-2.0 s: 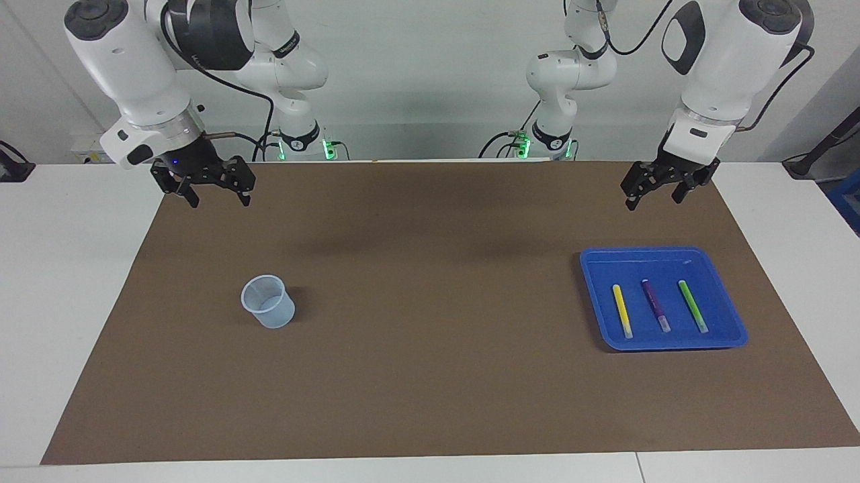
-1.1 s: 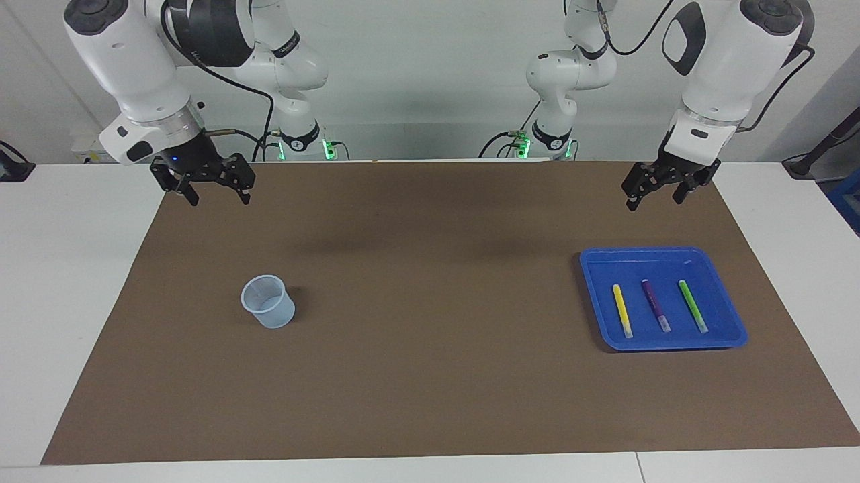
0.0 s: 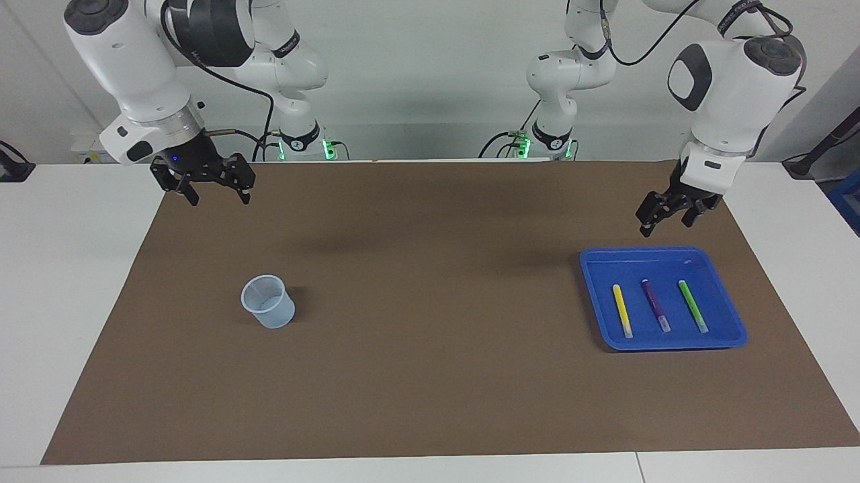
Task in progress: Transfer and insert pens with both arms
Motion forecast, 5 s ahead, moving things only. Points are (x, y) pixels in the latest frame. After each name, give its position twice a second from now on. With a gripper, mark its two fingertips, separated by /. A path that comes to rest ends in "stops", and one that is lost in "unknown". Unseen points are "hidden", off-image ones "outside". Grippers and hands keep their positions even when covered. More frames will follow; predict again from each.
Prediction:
yellow pen: (622, 311) (622, 311) (622, 311) (622, 311) (622, 311) (622, 311) (622, 312) (624, 310) (631, 301) (632, 280) (589, 258)
robot's left gripper: (647, 235)/(686, 225) (645, 281)/(680, 271) (626, 305)/(660, 297) (611, 308)/(644, 303) (611, 308)/(642, 304) (609, 311)/(637, 308) (612, 312)/(630, 310) (617, 312)/(624, 311) (627, 303)/(634, 302) (630, 282)/(636, 280) (591, 257)/(596, 254)
robot's right gripper: (198, 202)/(245, 200) (197, 202)/(245, 200) (197, 202)/(245, 200) (198, 202)/(245, 200) (194, 199)/(242, 198) (187, 201)/(237, 192) (193, 199)/(242, 193) (193, 197)/(243, 190) (194, 198)/(244, 191) (207, 198)/(255, 190) (252, 207)/(290, 200)

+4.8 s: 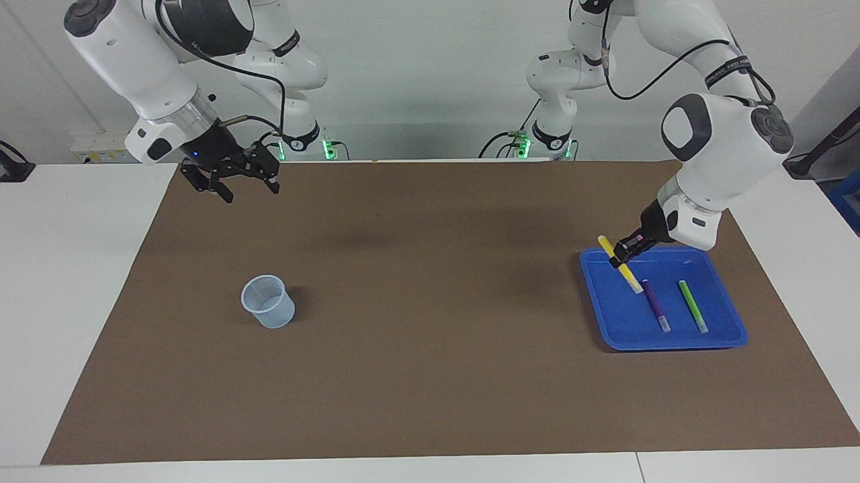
yellow pen: (621, 264) (546, 251) (482, 241) (436, 238) (401, 229) (379, 219) (379, 219) (380, 221) (381, 223) (380, 224) (368, 227)
robot's left gripper: (615, 266)/(620, 263) (538, 248)/(542, 244) (475, 243)/(477, 238) (426, 245)/(424, 239) (403, 237)/(400, 231) (375, 223)/(373, 218) (376, 225)/(374, 219) (378, 227)/(376, 222) (379, 229)/(376, 224) (378, 229)/(376, 224) (384, 234)/(375, 214)
robot's right gripper: (232, 199)/(275, 190) (290, 217)/(323, 216) (319, 212)/(347, 215) (335, 210)/(364, 213) (348, 208)/(379, 207) (347, 213)/(378, 210) (352, 215)/(376, 212) (357, 216)/(374, 214) (359, 216)/(372, 215) (363, 216)/(370, 215) (356, 218)/(363, 217)

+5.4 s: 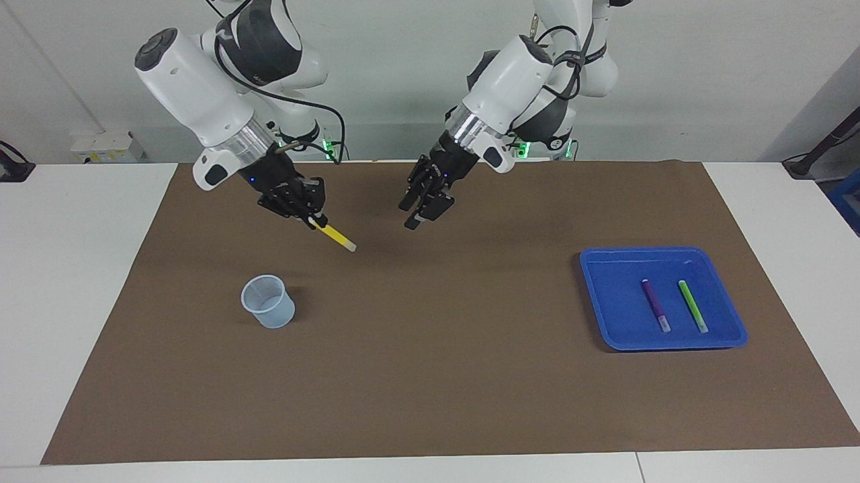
yellow pen: (332, 232) (263, 247) (247, 270) (254, 294) (261, 307) stops
robot's left gripper: (408, 228)/(401, 210) (461, 207)/(464, 192) (539, 219)/(551, 209) (614, 222)/(632, 217) (661, 250)/(683, 245) (671, 300)/(693, 295) (665, 313)/(686, 309) (660, 313)/(681, 310) (659, 313)/(680, 309) (653, 315)/(670, 311) (653, 315)/(659, 314)
robot's right gripper: (317, 225)/(325, 224) (248, 242)/(257, 241) (234, 267)/(243, 266) (235, 280)/(244, 279) (220, 286)/(260, 282) (189, 239)/(237, 235) (200, 224)/(249, 220) stops

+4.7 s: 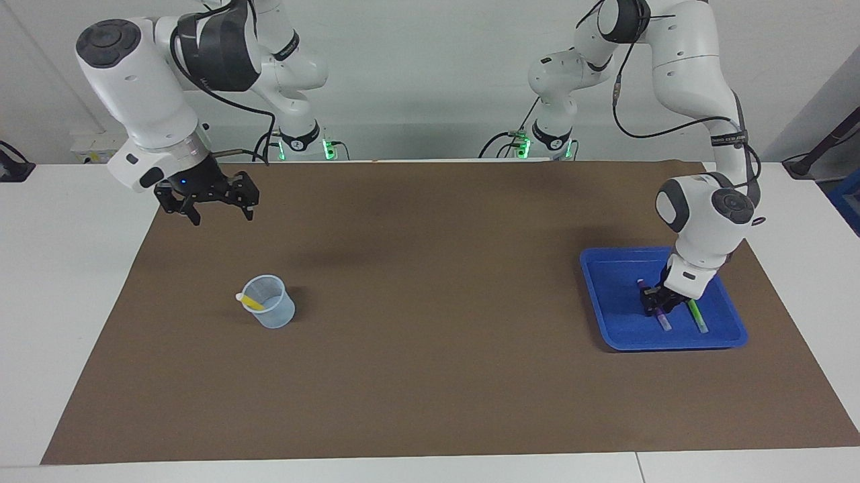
purple pen: (654, 305) (653, 305) (660, 295) (605, 289) (535, 274) (473, 259) (421, 244) (369, 230) (362, 233) (367, 239) (367, 239)
robot's left gripper: (649, 315)/(666, 311) (654, 315)/(660, 313) (662, 307)/(667, 304) (616, 302)/(617, 297) (537, 283)/(537, 277) (478, 268)/(476, 262) (416, 253)/(414, 248) (375, 239)/(373, 234) (369, 241)/(366, 237) (376, 248)/(373, 244) (376, 248)/(373, 244)
robot's right gripper: (200, 221)/(249, 216) (199, 221)/(247, 217) (200, 221)/(249, 217) (208, 219)/(255, 215) (230, 218)/(271, 209) (276, 223)/(311, 206) (318, 243)/(352, 224) (333, 244)/(367, 226) (342, 243)/(365, 231) (344, 235)/(360, 227) (346, 234)/(358, 228)

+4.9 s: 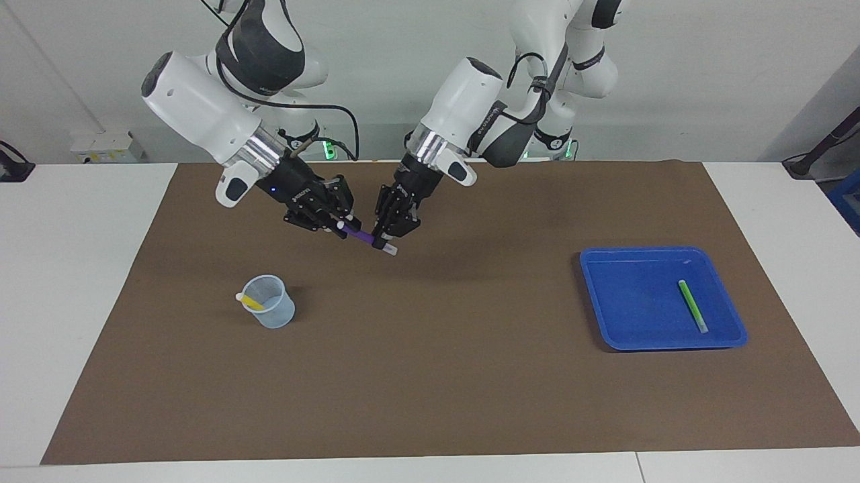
purple pen: (367, 239) (366, 238) (353, 242) (328, 249) (272, 261) (242, 273) (256, 297) (261, 304) stops
robot's left gripper: (376, 248)/(373, 244) (374, 247)/(371, 243) (374, 247)/(371, 243) (385, 250)/(375, 233) (456, 279)/(429, 252) (499, 295)/(465, 268) (557, 313)/(524, 286) (595, 316)/(572, 287) (610, 295)/(616, 269) (629, 284)/(651, 268) (657, 282)/(693, 275)
robot's right gripper: (346, 234)/(359, 228) (348, 233)/(357, 228) (349, 232)/(356, 229) (315, 242)/(324, 239) (245, 255)/(254, 253) (235, 270)/(244, 267) (242, 291)/(251, 289) (217, 277)/(257, 270) (182, 227)/(232, 220) (187, 221)/(237, 214) (189, 221)/(238, 215)

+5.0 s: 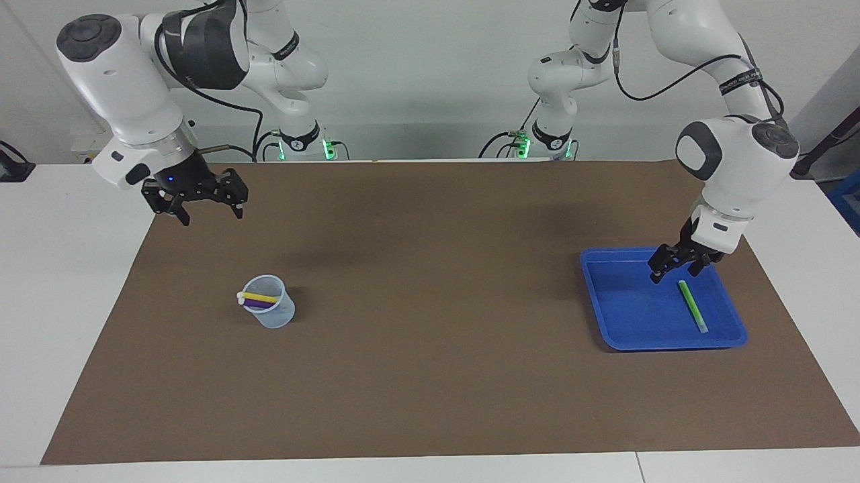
green pen: (693, 306) (693, 306) (693, 306) (693, 306) (692, 306) (690, 305) (689, 303) (684, 303) (669, 306) (626, 305) (563, 298)
robot's left gripper: (657, 282)/(692, 275) (662, 298)/(699, 297) (680, 308)/(718, 308) (675, 314)/(712, 314) (676, 315)/(706, 316) (687, 316)/(696, 316) (685, 311)/(695, 312) (681, 313)/(690, 313) (670, 319)/(676, 317) (634, 322)/(636, 316) (572, 312)/(574, 304)

